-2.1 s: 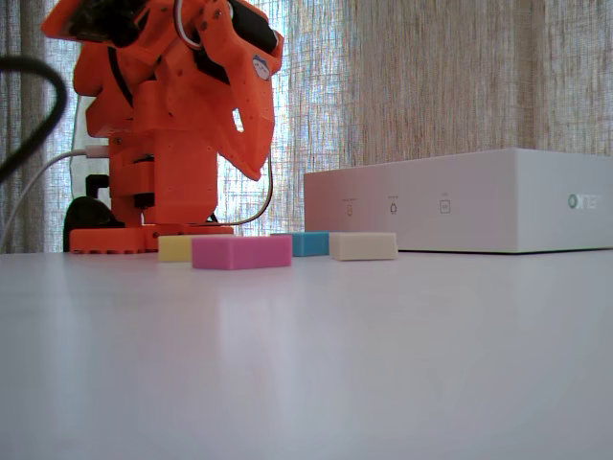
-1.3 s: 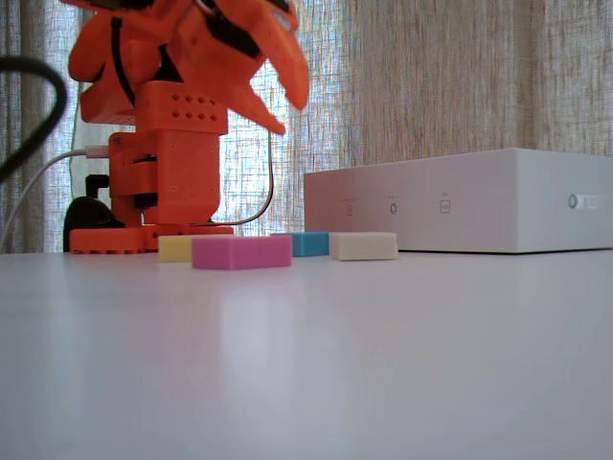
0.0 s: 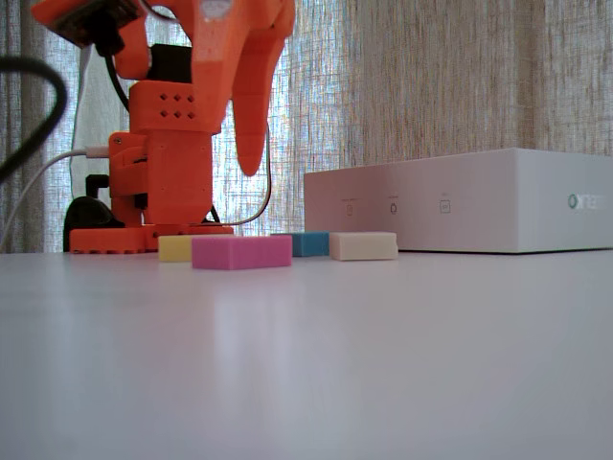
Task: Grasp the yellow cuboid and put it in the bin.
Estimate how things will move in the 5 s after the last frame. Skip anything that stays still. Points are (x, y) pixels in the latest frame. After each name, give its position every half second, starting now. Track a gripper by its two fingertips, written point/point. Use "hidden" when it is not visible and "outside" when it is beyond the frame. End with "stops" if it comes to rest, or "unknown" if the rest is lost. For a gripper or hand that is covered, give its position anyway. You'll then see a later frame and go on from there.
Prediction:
yellow cuboid: (193, 248) (193, 248) (195, 248) (196, 247) hidden (486, 111) hidden hidden hidden hidden hidden
orange robot gripper: (249, 175)/(212, 132) (219, 226)/(179, 234) (214, 239)/(182, 246) (208, 251)/(186, 258) outside (467, 126)/(506, 96) (473, 150)/(556, 82) outside (256, 89)/(274, 55) (235, 183)/(256, 153) (234, 182)/(236, 176)

